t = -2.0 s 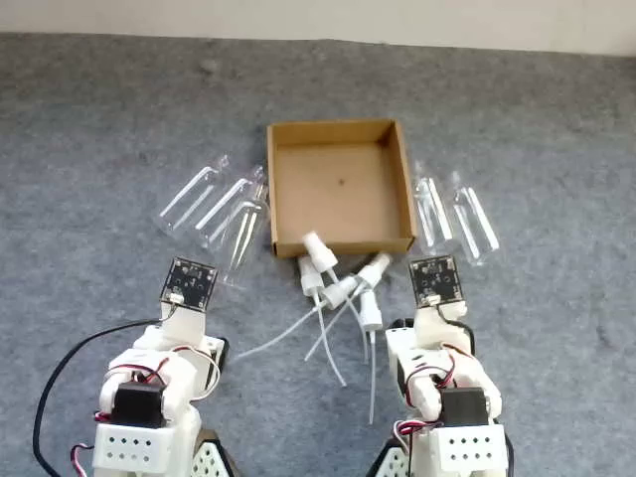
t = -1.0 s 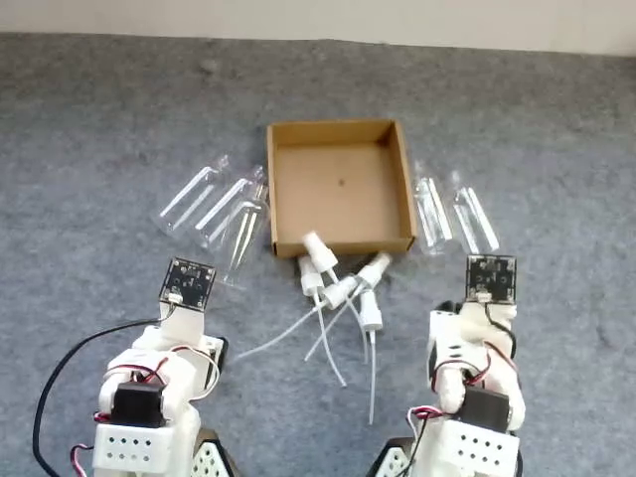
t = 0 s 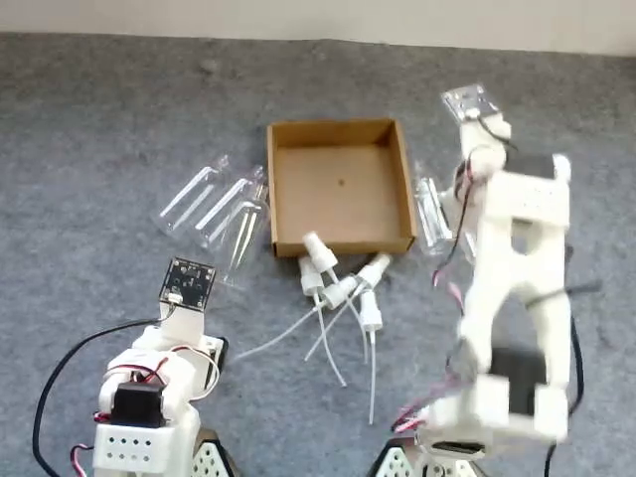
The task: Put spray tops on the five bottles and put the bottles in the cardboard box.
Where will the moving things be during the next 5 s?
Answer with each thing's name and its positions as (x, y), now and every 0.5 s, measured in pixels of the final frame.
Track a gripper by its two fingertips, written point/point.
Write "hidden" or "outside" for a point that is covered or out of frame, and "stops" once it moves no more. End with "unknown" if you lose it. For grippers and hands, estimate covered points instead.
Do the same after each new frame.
clear plastic bottle: (474, 223) hidden (516, 241) (507, 264) (503, 276) (504, 271) (502, 273) (499, 275) (498, 275) (502, 278) (496, 286)
white spray top with tube: (331, 274) (327, 277) (324, 279) (324, 279) (324, 279) (324, 279) (321, 284) (318, 289) (292, 266) (126, 217) hidden
white spray top with tube: (317, 299) (317, 299) (317, 299) (317, 299) (317, 299) (317, 299) (315, 300) (313, 302) (283, 288) stops
left gripper: (198, 324)/(206, 325) (198, 324)/(206, 325) (187, 319)/(196, 321) (152, 298)/(183, 308) (179, 272)/(222, 287) (273, 252)/(302, 263) (294, 254)/(316, 262) (296, 261)/(314, 267) (283, 243)/(302, 249) (119, 197)/(138, 203) (79, 254)/(97, 262)
right gripper: (448, 195)/(489, 193) (459, 209)/(493, 207) (485, 231)/(516, 228) (490, 261)/(521, 256) (484, 271)/(516, 265) (486, 265)/(517, 260) (483, 267)/(515, 262) (480, 271)/(512, 265) (480, 271)/(512, 265) (484, 275)/(516, 269) (479, 285)/(511, 279)

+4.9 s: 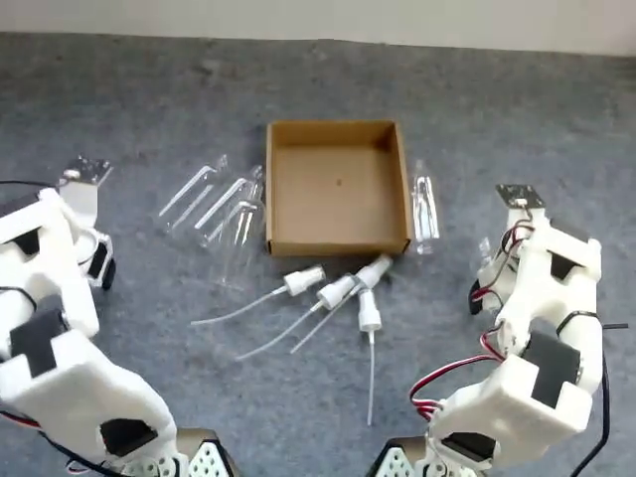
clear plastic bottle: (496, 286) (496, 286) (496, 287) (498, 289) (498, 292) (491, 303) (508, 293) (509, 277) (496, 269) (492, 266) (494, 260)
white spray top with tube: hidden hidden hidden hidden (173, 235) (185, 254) (187, 265) (195, 278) (201, 283) stops
left gripper: (79, 252)/(97, 260) (77, 258)/(94, 266) (81, 252)/(98, 260) (126, 227)/(144, 234) (169, 216)/(187, 222) (182, 236)/(201, 241) (184, 245)/(203, 252) (192, 256)/(211, 263) (199, 260)/(218, 267) stops
right gripper: (479, 285)/(511, 279) (479, 285)/(511, 279) (480, 286)/(512, 280) (483, 272)/(515, 267) (483, 259)/(515, 255) (475, 273)/(509, 272) (493, 270)/(526, 272) (493, 261)/(525, 259) (479, 253)/(512, 249) (480, 225)/(514, 231) (482, 219)/(515, 227)

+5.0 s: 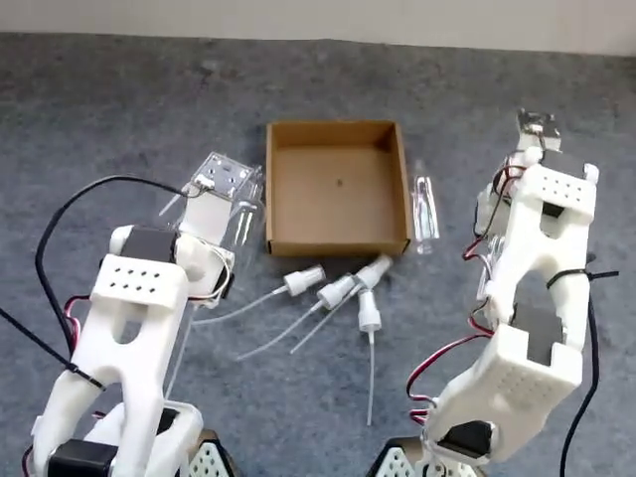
clear plastic bottle: (494, 260) (494, 266) hidden hidden hidden (317, 280) (310, 284) (289, 297) (270, 308) stops
white spray top with tube: (202, 285) (203, 287) (204, 247) (206, 216) (210, 220) (213, 223) (211, 223) (203, 218) (166, 195) (147, 181) (164, 175)
left gripper: (200, 262)/(219, 269) (201, 264)/(220, 271) (198, 223)/(218, 227) (196, 191)/(217, 193) (195, 197)/(221, 199) (195, 203)/(224, 205) (190, 203)/(223, 205) (182, 199)/(214, 199) (140, 179)/(173, 169) (119, 167)/(152, 150) (138, 160)/(171, 145)
right gripper: (482, 219)/(515, 227) (477, 243)/(510, 249) (408, 251)/(443, 245) (348, 258)/(385, 243) (325, 269)/(359, 248) (302, 279)/(334, 254) (289, 286)/(321, 259) (265, 298)/(296, 270) (244, 312)/(273, 284) stops

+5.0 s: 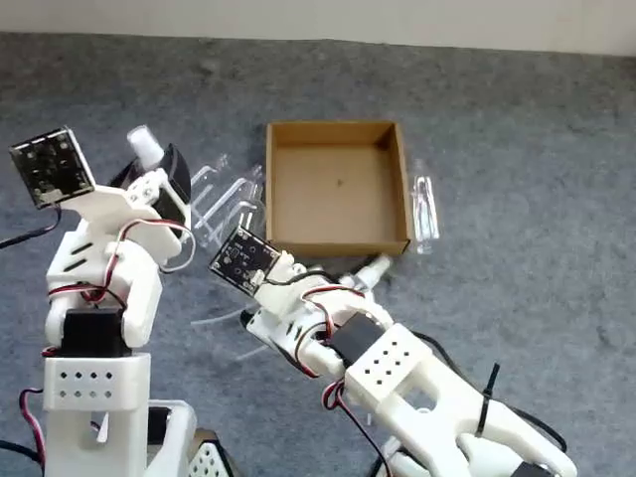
clear plastic bottle: (267, 310) (267, 307) (279, 294) (289, 288) (290, 287) (296, 282) (297, 282) (296, 282) (296, 280) stops
white spray top with tube: (164, 175) (208, 203) (245, 226) (260, 236) (262, 241) (269, 241) (271, 241) (270, 240) (271, 237) (276, 233) (281, 232)
left gripper: (138, 160)/(171, 145) (188, 186)/(218, 178) (226, 212)/(256, 208) (240, 221)/(271, 227) (242, 226)/(272, 233) (247, 228)/(278, 233) (248, 229)/(280, 233) (245, 227)/(279, 233) (243, 221)/(282, 226) (246, 215)/(291, 217) (252, 217)/(298, 221)
right gripper: (241, 314)/(270, 286) (240, 308)/(270, 279) (252, 293)/(287, 264) (266, 290)/(300, 260) (268, 289)/(302, 259) (274, 285)/(308, 255) (275, 285)/(309, 255) (273, 285)/(307, 254) (272, 282)/(307, 251) (273, 279)/(309, 248) (274, 277)/(310, 244)

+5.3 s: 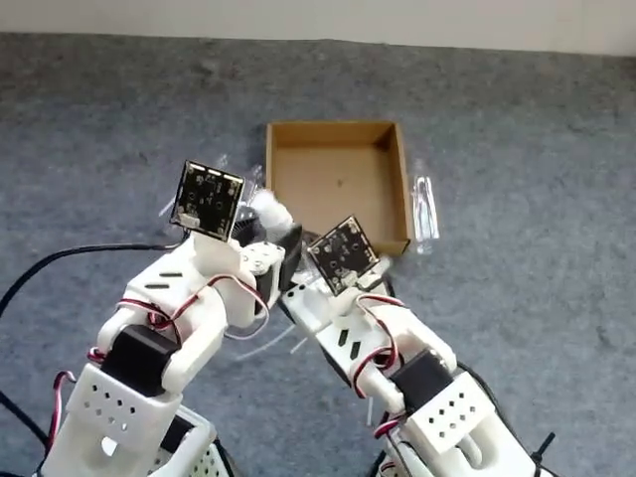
clear plastic bottle: (298, 274) (297, 272) (296, 271) (295, 269) (295, 267) (305, 245) (315, 199) (280, 193) (297, 212) (317, 206) (322, 208)
white spray top with tube: (283, 231) (282, 230) (284, 232) (285, 232) (286, 231) (297, 207) (307, 159) (269, 156) (290, 179) (314, 176) (319, 179)
left gripper: (255, 219)/(301, 225) (251, 212)/(304, 225) (180, 203)/(260, 210) (182, 202)/(254, 207) (206, 203)/(264, 207) (224, 211)/(273, 217) (235, 229)/(282, 243) (248, 244)/(302, 276) (244, 244)/(306, 274) (243, 246)/(307, 264) (243, 246)/(305, 265)
right gripper: (271, 274)/(308, 238) (269, 271)/(307, 234) (266, 268)/(307, 235) (266, 266)/(308, 235) (267, 265)/(309, 234) (275, 242)/(320, 214) (283, 196)/(331, 174) (249, 198)/(295, 171) (261, 209)/(312, 186) (286, 206)/(337, 185) (291, 209)/(342, 187)

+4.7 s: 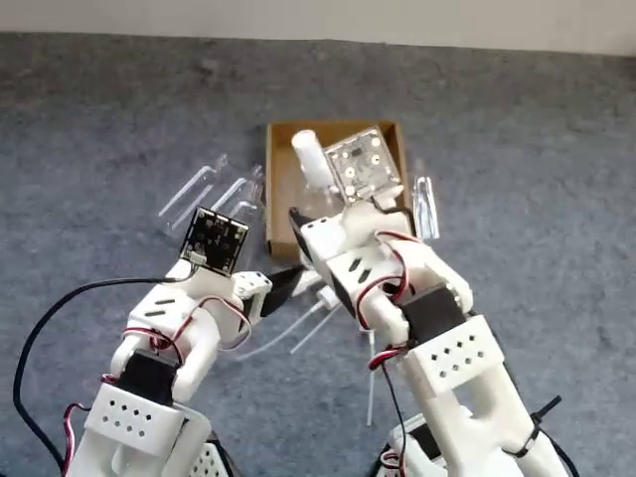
left gripper: (243, 246)/(305, 265) (243, 246)/(305, 265) (243, 246)/(305, 265) (243, 246)/(305, 265) (243, 246)/(305, 265) (243, 246)/(305, 265) (243, 246)/(305, 265) (242, 246)/(304, 264) (241, 246)/(299, 262) (241, 246)/(281, 253) (241, 246)/(272, 248)

